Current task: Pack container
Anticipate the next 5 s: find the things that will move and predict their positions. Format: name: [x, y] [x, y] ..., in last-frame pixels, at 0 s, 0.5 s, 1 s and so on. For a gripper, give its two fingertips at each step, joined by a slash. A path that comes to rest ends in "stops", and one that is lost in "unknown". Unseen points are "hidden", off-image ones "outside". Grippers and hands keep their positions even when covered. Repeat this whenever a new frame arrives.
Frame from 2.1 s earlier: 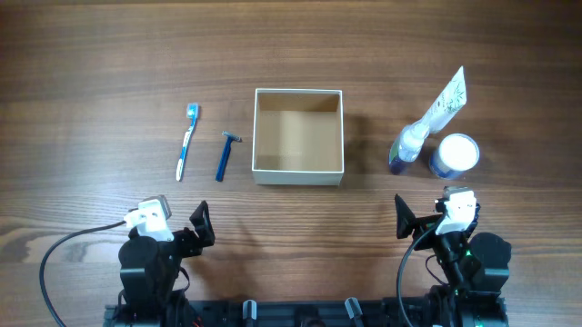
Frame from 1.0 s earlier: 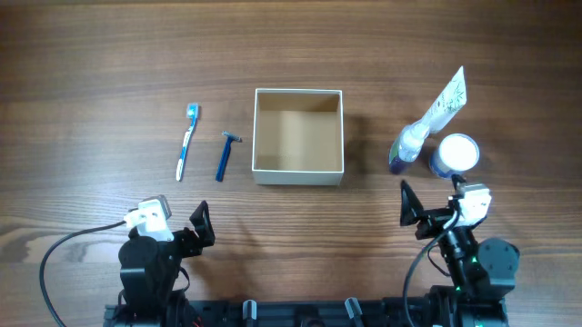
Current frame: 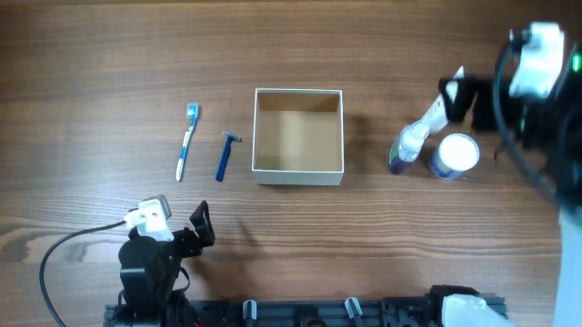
white patterned tube: [445, 105] [445, 105] [444, 105] [443, 104] [443, 104] hidden [443, 104] [445, 100] [452, 89] [442, 68] [384, 77]
robot's right gripper: [444, 78]/[500, 79] [446, 78]/[491, 84] [463, 86]/[463, 86] [476, 20]/[477, 20] [360, 62]/[360, 62] [327, 92]/[328, 92] [442, 42]/[485, 47] [438, 77]/[478, 90] [457, 91]/[457, 92] [475, 52]/[475, 52] [378, 78]/[379, 78]

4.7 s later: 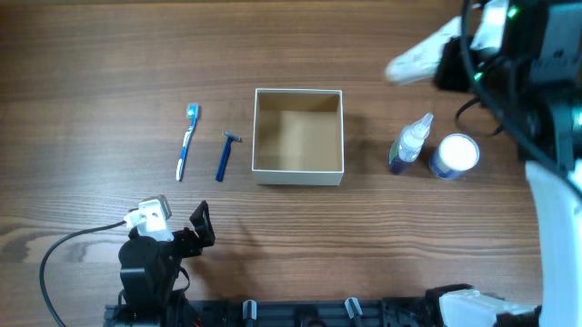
white patterned tube: [427, 54] [355, 92] [329, 95] [328, 84] [328, 96] [329, 99] stops
robot's right gripper: [441, 51]/[441, 51] [356, 82]/[357, 82] [338, 74]/[339, 74] [335, 63]/[336, 63] [331, 70]/[332, 70] [323, 73]/[341, 65] [406, 85]/[451, 92] [395, 129]/[432, 140] [395, 130]/[426, 141] [403, 134]/[419, 140] [409, 137]/[426, 142]

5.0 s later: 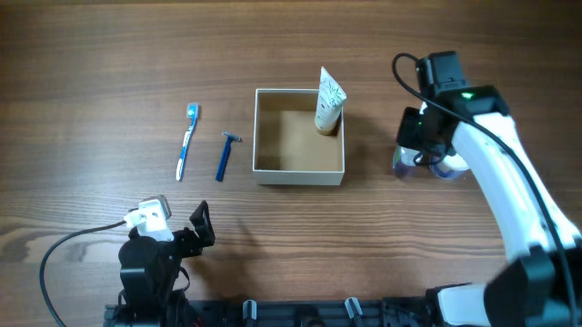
clear bottle with purple liquid: [411, 149] [377, 139] [324, 142] [328, 139] stops
blue round jar with white top: [454, 156] hidden [454, 156] [454, 156] [454, 156] [454, 156] [454, 156] [454, 156] [453, 152] [452, 145] [420, 124]
robot's right gripper: [409, 137]/[426, 142] [376, 134]/[395, 133] [319, 125]/[337, 122] [325, 121]/[342, 119] [327, 131]/[343, 131] [326, 122]/[358, 121] [443, 118]/[492, 140] [439, 142]/[480, 165] [434, 144]/[466, 162] [435, 145]/[466, 162] [420, 113]/[462, 116]

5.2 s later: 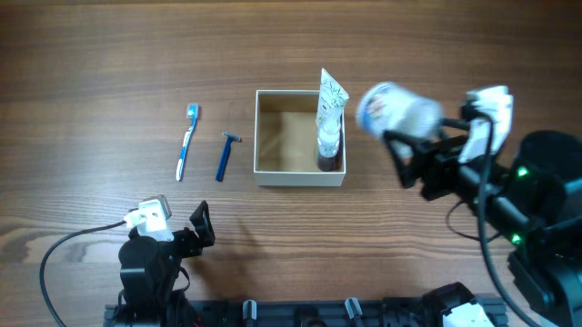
blue round jar with white top: [398, 112] [281, 116] [280, 115] [281, 116] [282, 120] stops
robot's left gripper: [163, 212]/[205, 204] [163, 212]/[205, 204] [163, 212]/[205, 204] [163, 212]/[205, 204] [163, 212]/[205, 204] [163, 212]/[205, 204] [163, 212]/[205, 204] [163, 212]/[205, 204] [160, 201]/[202, 194] [150, 182]/[193, 168] [150, 125]/[190, 108]
robot's right gripper: [384, 132]/[424, 121] [272, 127]/[306, 110] [272, 123]/[303, 108] [271, 124]/[302, 108] [272, 126]/[302, 110] [267, 128]/[302, 105] [265, 121]/[301, 95] [398, 61]/[450, 73] [462, 60]/[505, 90] stops

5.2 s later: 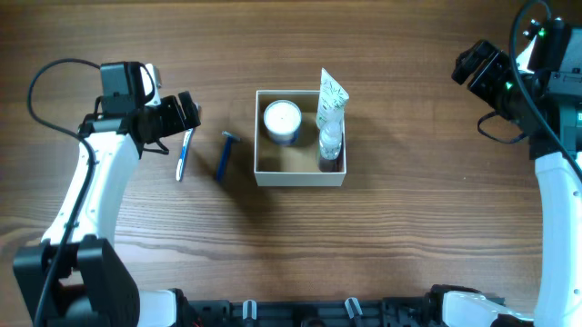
blue and white toothbrush: [186, 142] [186, 142] [186, 142] [186, 142] [187, 142] [198, 137] [232, 127] [277, 130] hidden [297, 142] [298, 144]
robot's left gripper: [156, 123]/[196, 110] [159, 113]/[198, 106] [174, 126]/[200, 126] [176, 128]/[200, 130] [186, 136]/[194, 136] [196, 140]/[196, 140] [232, 109]/[232, 109] [291, 115]/[292, 115] [293, 123]/[293, 123] [289, 118]/[303, 133] [236, 110]/[278, 126]

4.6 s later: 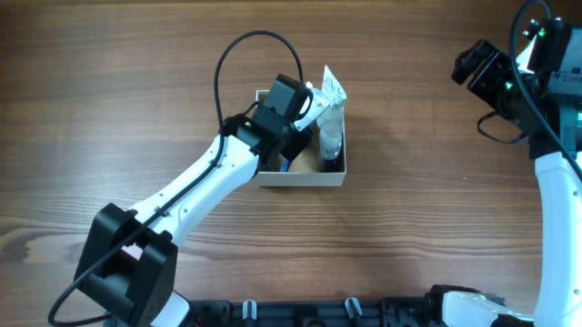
blue razor: hidden [226, 155] [226, 155] [224, 155] [224, 157] [228, 140] [255, 118] [299, 134] [311, 146] [313, 150] [313, 151]
robot's left gripper: [289, 119]/[303, 133] [213, 114]/[257, 124] [205, 144]/[230, 143] [215, 153]/[230, 153] [225, 154]/[226, 154] [220, 151]/[221, 151] [275, 108]/[276, 108] [306, 129]/[306, 130] [301, 127]/[312, 138] [227, 91]/[274, 110] [130, 117]/[181, 109]

